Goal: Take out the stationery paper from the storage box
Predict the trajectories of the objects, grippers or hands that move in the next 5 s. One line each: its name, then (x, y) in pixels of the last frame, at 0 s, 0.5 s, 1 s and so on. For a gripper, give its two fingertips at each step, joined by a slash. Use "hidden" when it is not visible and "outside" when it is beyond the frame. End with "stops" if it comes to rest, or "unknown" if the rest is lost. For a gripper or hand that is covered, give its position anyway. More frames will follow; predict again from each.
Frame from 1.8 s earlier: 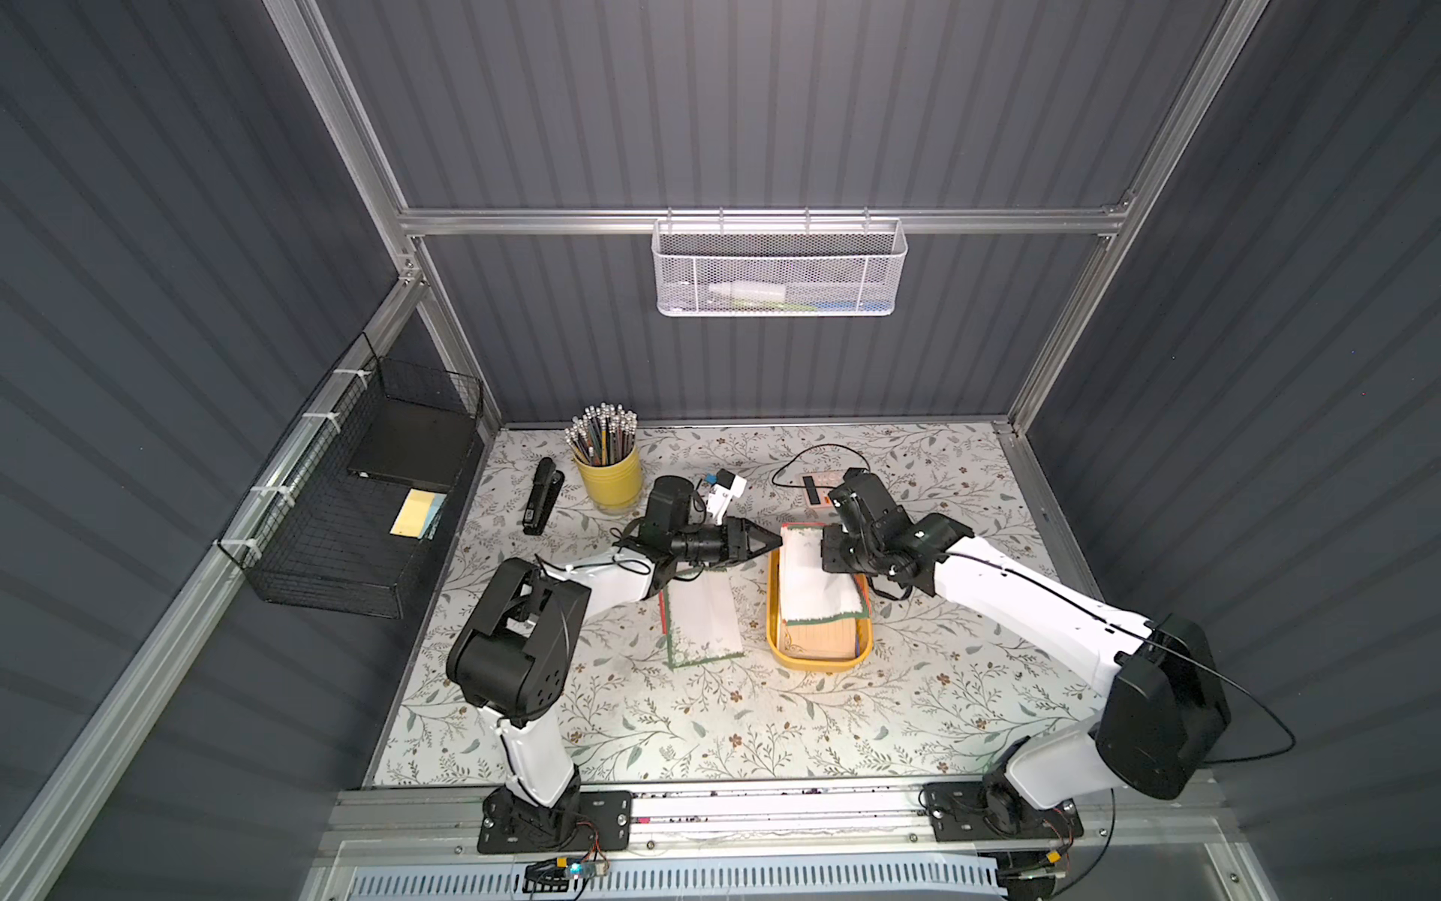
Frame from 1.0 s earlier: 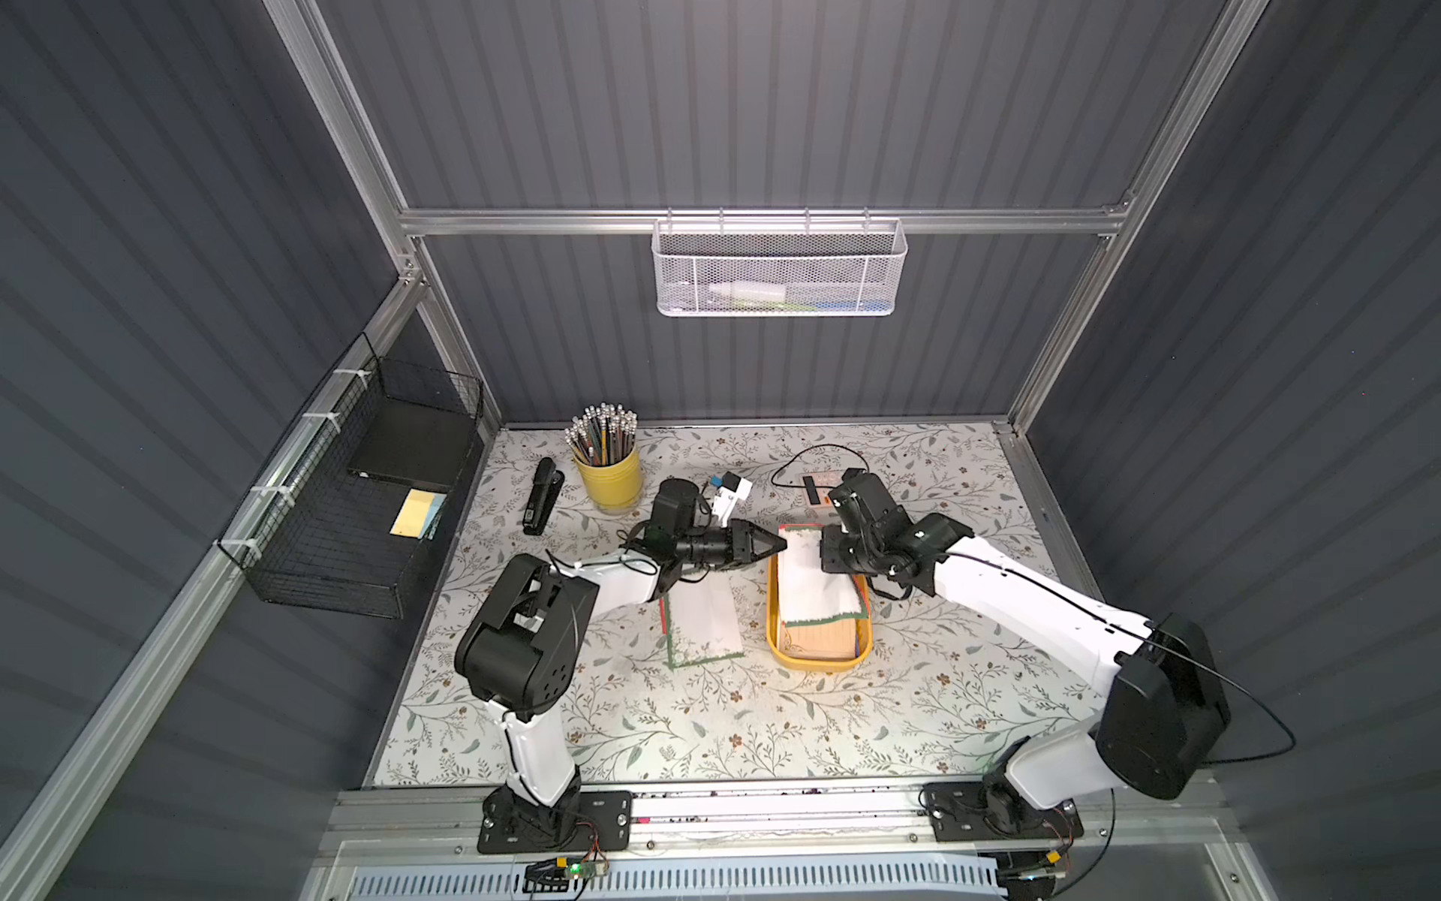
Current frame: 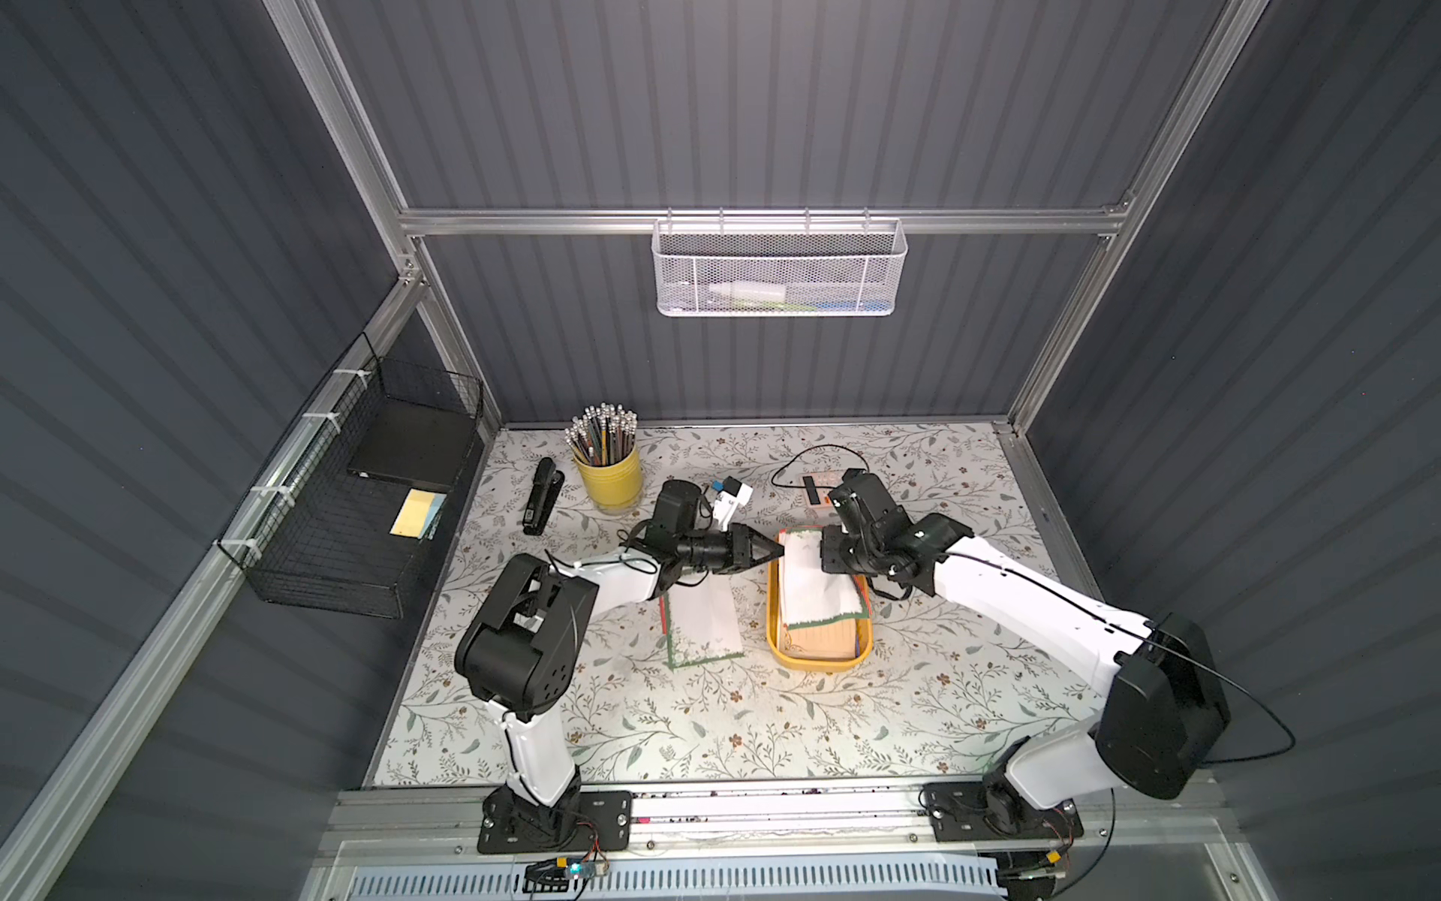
green-bordered white paper: (819, 579) (819, 579) (818, 579) (816, 584) (816, 591) (817, 592) (817, 594) (817, 580) (817, 556) stops
red-bordered pink paper: (822, 574) (822, 574) (793, 568) (758, 544) (723, 569) (706, 626) (705, 653) stops
left gripper: (783, 547)/(783, 552) (786, 542)/(785, 555) (771, 537)/(770, 546) (743, 514)/(743, 518) (706, 537)/(706, 541) (688, 591)/(688, 595) (681, 590)/(684, 600) (689, 523)/(690, 533) (731, 500)/(731, 509) (767, 510)/(767, 517) (788, 511)/(788, 516)

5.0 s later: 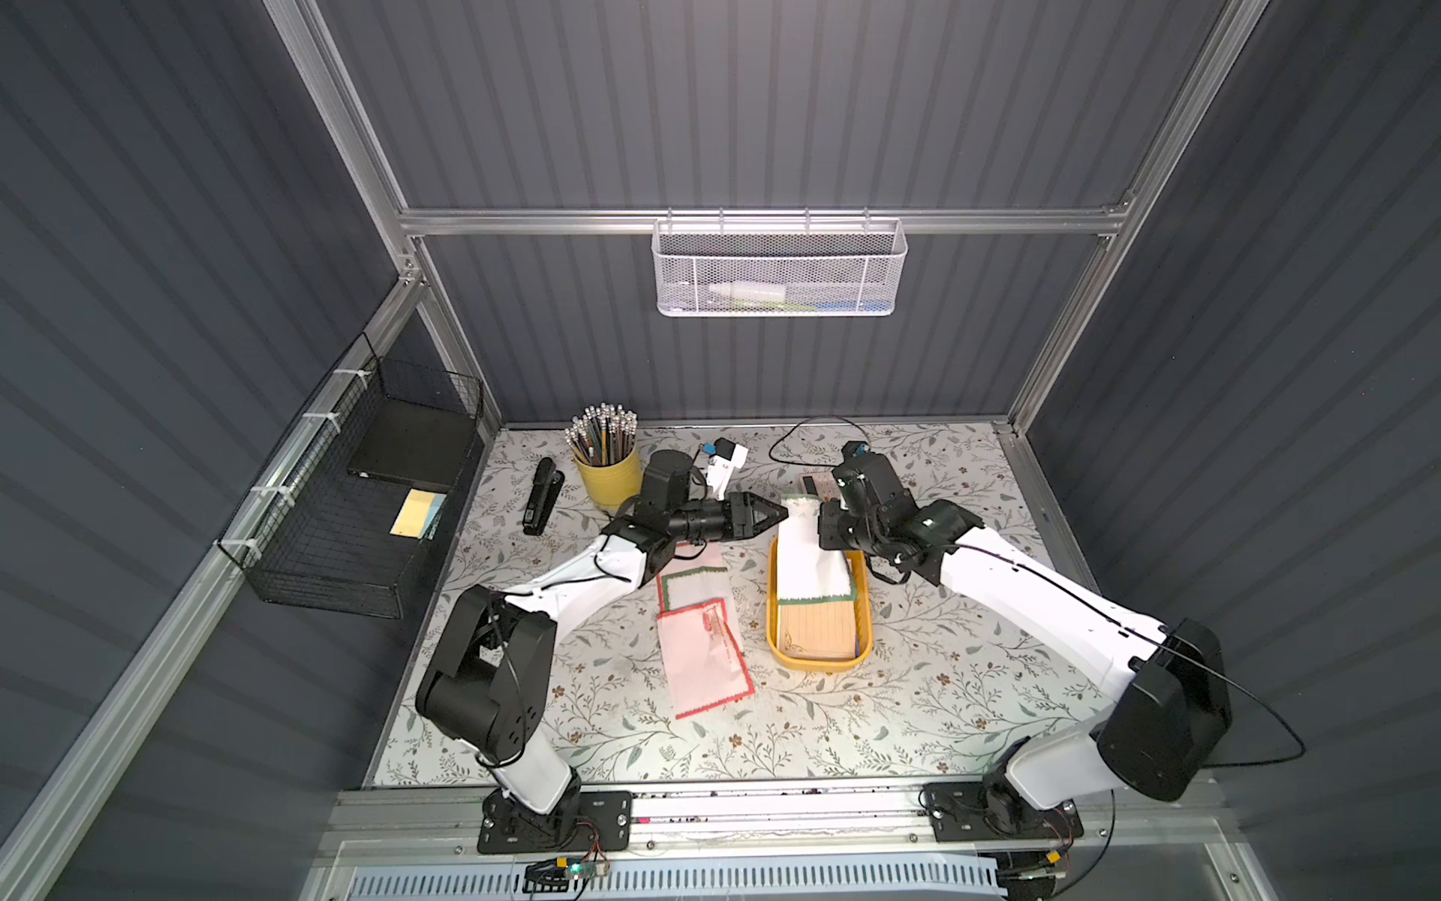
green-bordered white paper: (813, 552) (813, 552) (813, 552) (813, 553) (804, 555) (778, 572) (741, 616) (712, 683) (709, 706) stops
left gripper: (788, 511)/(788, 516) (795, 516)/(795, 520) (794, 520)/(794, 524) (794, 521)/(794, 527) (790, 523)/(790, 528) (761, 540)/(761, 545) (717, 582)/(717, 587) (688, 651)/(688, 655) (685, 644)/(688, 655) (682, 578)/(685, 596) (684, 545)/(687, 565)
right gripper: (822, 543)/(829, 545) (822, 543)/(829, 545) (822, 543)/(829, 545) (822, 543)/(829, 545) (821, 544)/(836, 546) (818, 553)/(845, 555) (814, 564)/(849, 567) (810, 569)/(849, 571) (807, 575)/(850, 576) (805, 588)/(851, 588) (800, 593)/(848, 594)

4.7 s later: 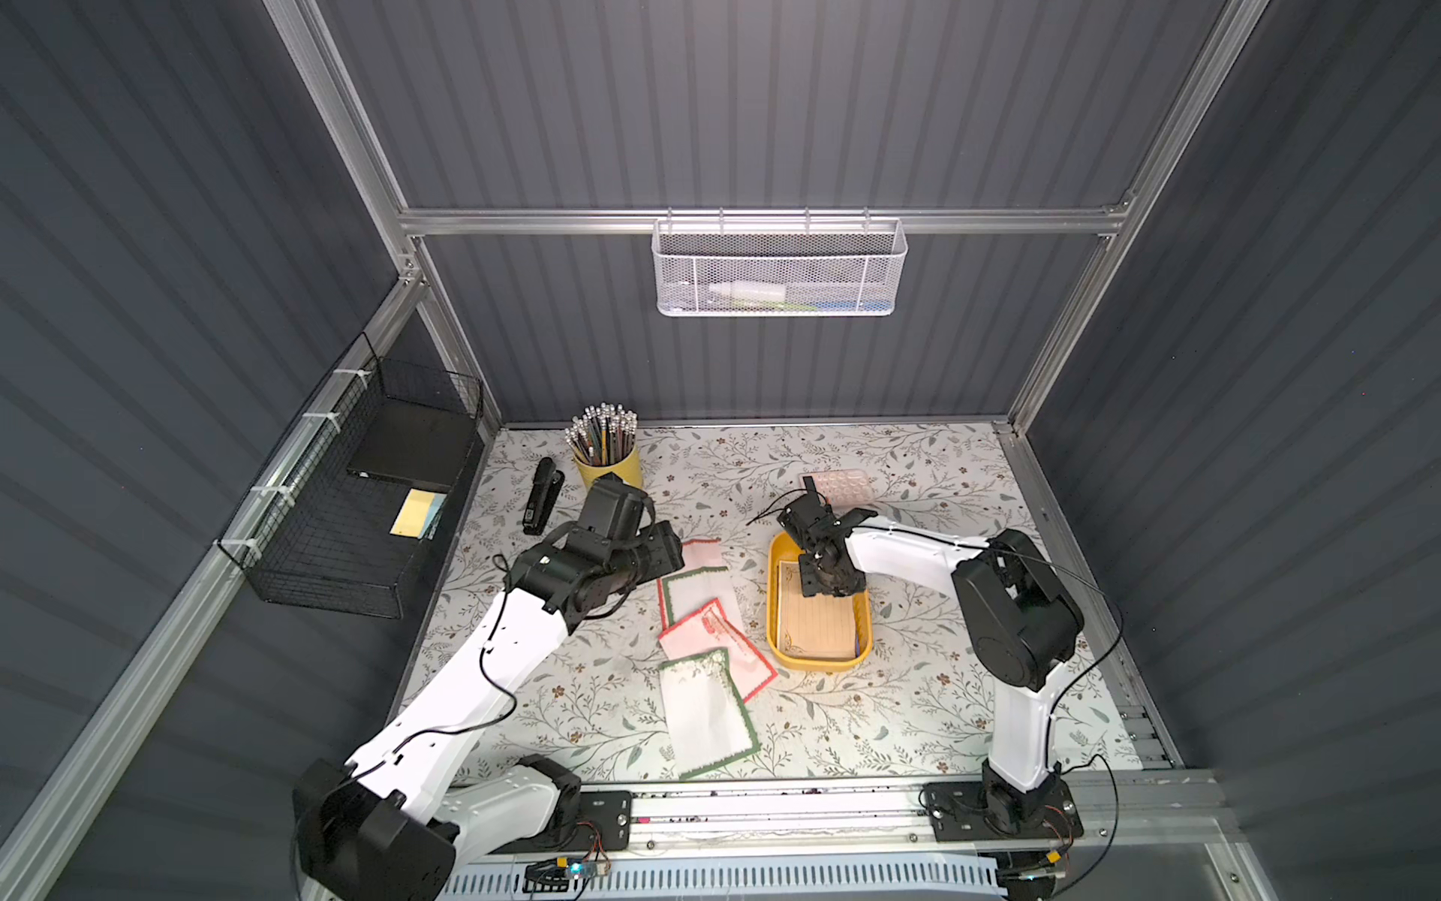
left gripper: (680, 543)/(682, 563) (686, 546)/(690, 566) (692, 547)/(696, 568) (696, 549)/(700, 569) (701, 552)/(704, 571) (706, 556)/(708, 574) (709, 556)/(709, 574) (709, 556)/(709, 574) (712, 556)/(712, 574) (715, 556)/(715, 573) (726, 551)/(724, 565)
right gripper: (804, 595)/(851, 595) (797, 591)/(846, 593) (792, 589)/(843, 591) (789, 584)/(841, 586) (786, 578)/(838, 580) (784, 572)/(836, 574) (790, 563)/(840, 565) (788, 565)/(840, 570) (802, 568)/(835, 572) (806, 569)/(831, 574) (817, 567)/(832, 569)

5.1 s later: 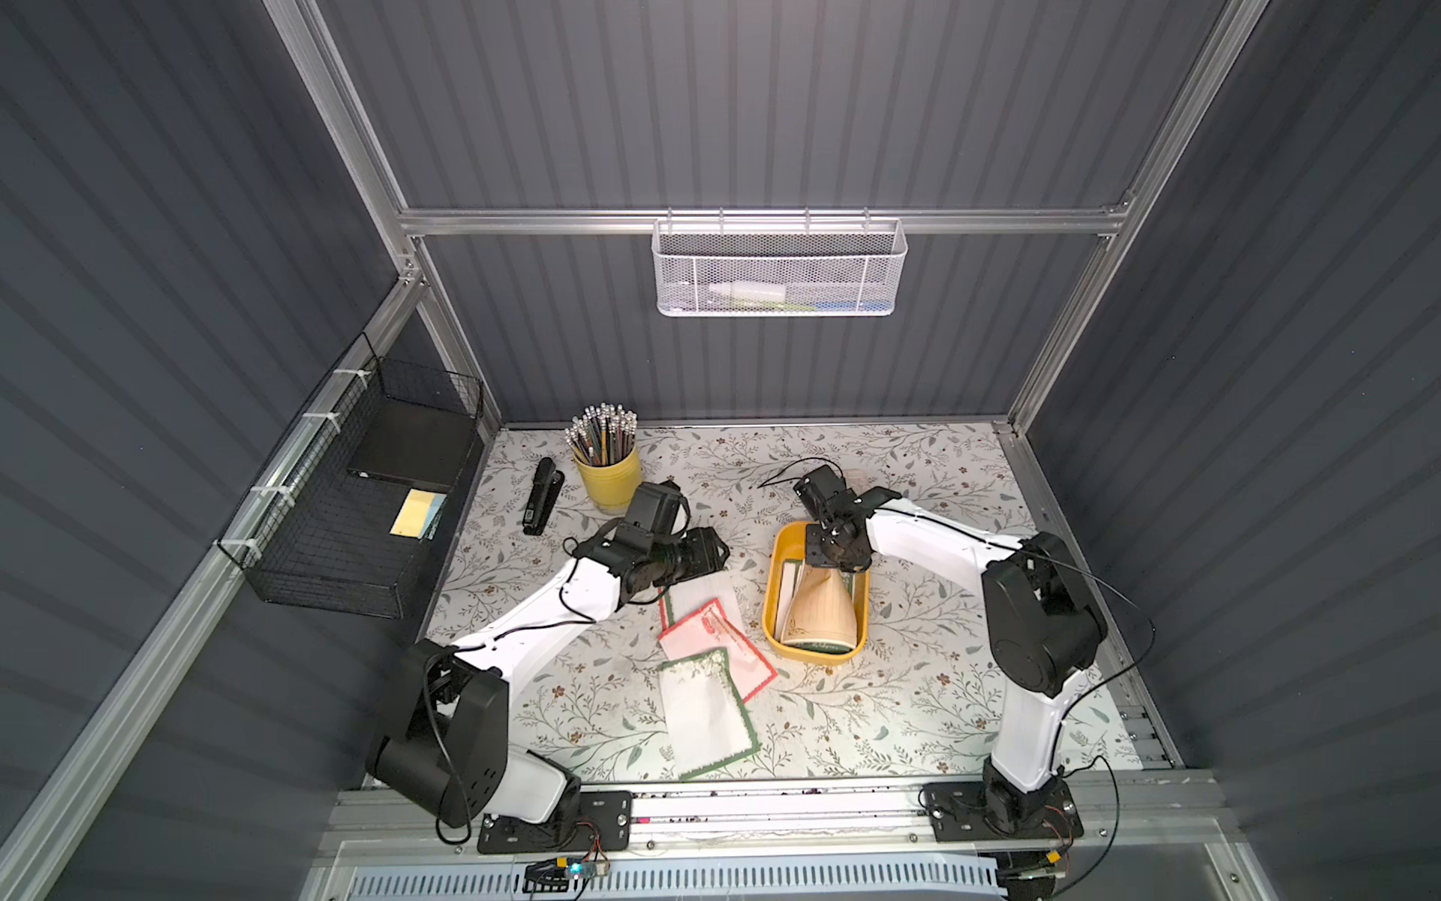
tan paper: (822, 601) (826, 599) (829, 586) (829, 556) (825, 546) (830, 549) (813, 553) (726, 517) (653, 529) (638, 541) (633, 552)
left gripper: (729, 550)/(727, 563) (761, 541)/(759, 550) (770, 547)/(768, 556) (787, 549)/(785, 556) (796, 550)/(795, 555) (802, 551)/(802, 556) (797, 548)/(797, 553) (709, 520)/(709, 524) (643, 532)/(643, 537) (631, 539)/(631, 544) (619, 548)/(619, 552)
right gripper: (819, 565)/(833, 568) (833, 561)/(842, 563) (835, 547)/(844, 550) (837, 512)/(844, 514) (834, 506)/(841, 509) (829, 512)/(838, 514) (827, 517)/(847, 521) (826, 519)/(851, 523) (826, 523)/(852, 528) (826, 530)/(855, 535) (826, 539)/(857, 543)

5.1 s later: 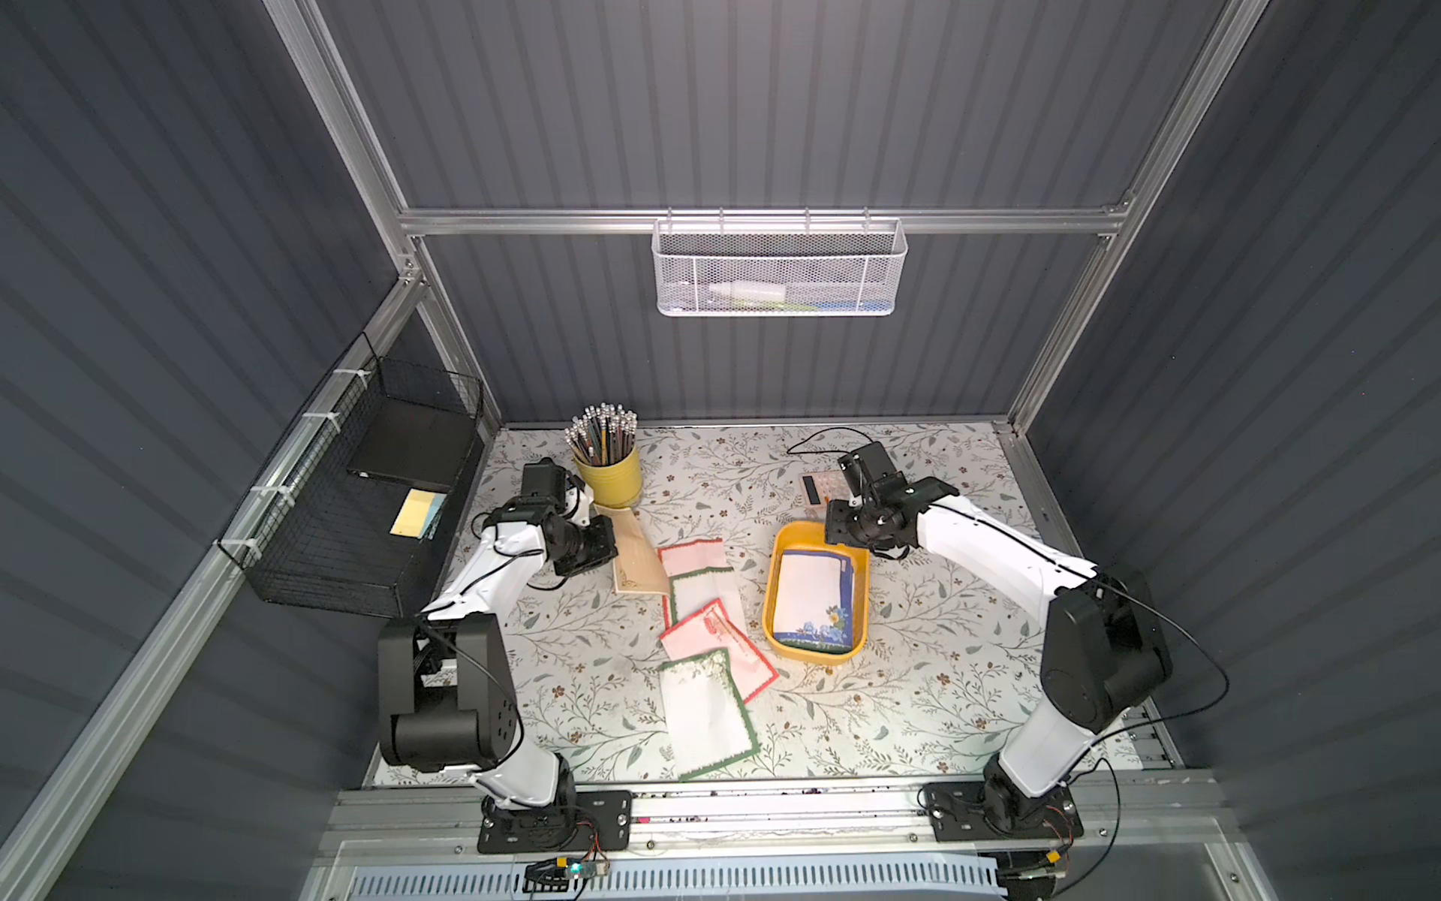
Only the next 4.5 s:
blue-patterned white paper: (815, 599) (815, 599) (814, 600) (813, 601) (814, 601) (815, 601) (817, 579) (822, 561) stops
left gripper: (617, 550)/(617, 554) (599, 545)/(603, 561) (599, 518)/(603, 533) (609, 511)/(611, 527) (617, 509)/(618, 523) (624, 509)/(624, 520) (653, 493)/(651, 502) (741, 538)/(736, 547) (767, 537)/(766, 545) (794, 544)/(794, 551)
right gripper: (826, 541)/(858, 545) (822, 545)/(856, 550) (813, 570)/(852, 572) (810, 575)/(848, 577) (813, 577)/(843, 579) (822, 577)/(838, 579) (822, 545)/(831, 547) (824, 529)/(833, 532) stops

